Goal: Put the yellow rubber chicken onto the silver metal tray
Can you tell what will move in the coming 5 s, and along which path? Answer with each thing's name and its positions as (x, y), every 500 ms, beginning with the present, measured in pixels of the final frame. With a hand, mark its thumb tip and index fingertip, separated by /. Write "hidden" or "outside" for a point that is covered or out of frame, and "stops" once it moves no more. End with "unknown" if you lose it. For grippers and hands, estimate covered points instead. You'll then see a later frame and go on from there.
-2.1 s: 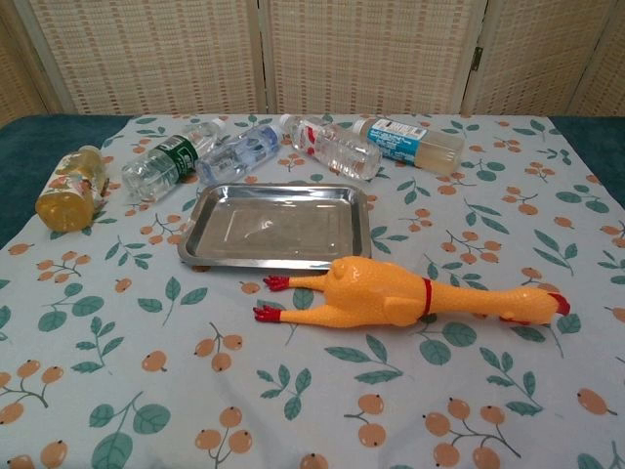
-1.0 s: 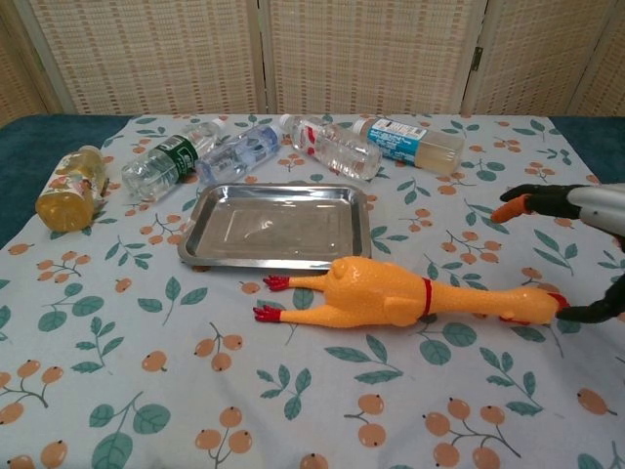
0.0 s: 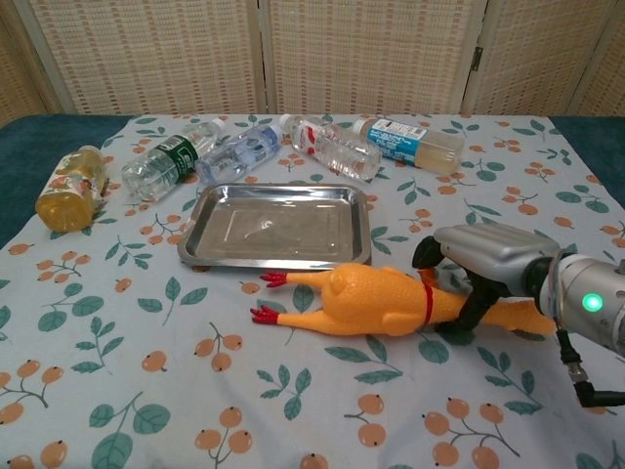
yellow rubber chicken: (405, 303) (396, 283) (371, 243) (315, 210) (272, 198) (241, 198) (213, 196) (200, 193) (201, 193) (207, 196) (215, 213)
left robot hand: outside outside outside (24, 262)/(84, 156) (95, 231)/(140, 148) (131, 226)/(172, 146) (149, 235)/(186, 153) (160, 230)/(189, 156) (168, 222)/(186, 157) (174, 218)/(182, 159) (171, 257)/(191, 181)
right robot hand: (438, 328)/(431, 285) (432, 298)/(430, 263) (404, 260)/(409, 224) (351, 229)/(357, 190) (311, 214)/(317, 177) (282, 214)/(289, 178) (255, 212)/(263, 177) (242, 210)/(251, 175) (244, 211)/(252, 176) (251, 213)/(260, 178) (257, 215)/(262, 181)

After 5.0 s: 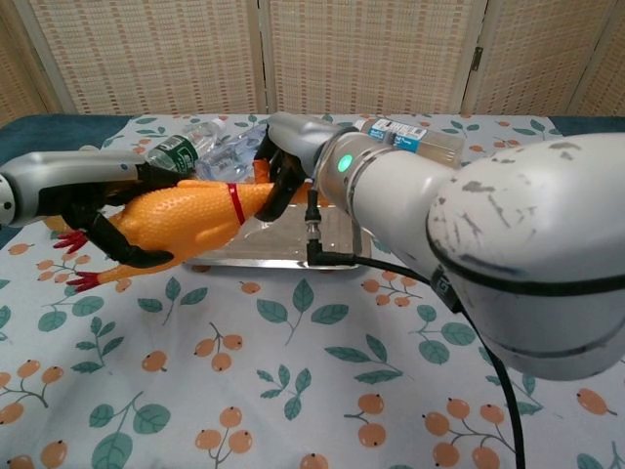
yellow rubber chicken: (215, 213) (210, 205) (206, 198) (210, 192) (212, 193) (239, 183) (287, 161) (274, 186) (301, 190) (309, 198) (309, 198)
left robot hand: (171, 257)/(191, 181) (169, 251)/(208, 173) (175, 224)/(184, 156) (179, 217)/(194, 154) (180, 229)/(213, 145) (152, 167)/(189, 67) (74, 171)/(113, 79) (80, 189)/(125, 102) (77, 195)/(121, 111) (81, 195)/(125, 110) (9, 176)/(57, 92)
right robot hand: (257, 215)/(262, 181) (254, 211)/(259, 176) (252, 209)/(259, 173) (254, 203)/(261, 168) (256, 205)/(263, 169) (280, 198)/(289, 163) (321, 179)/(332, 146) (306, 202)/(316, 173) (322, 214)/(316, 166) (327, 207)/(323, 136) (344, 182)/(329, 88)

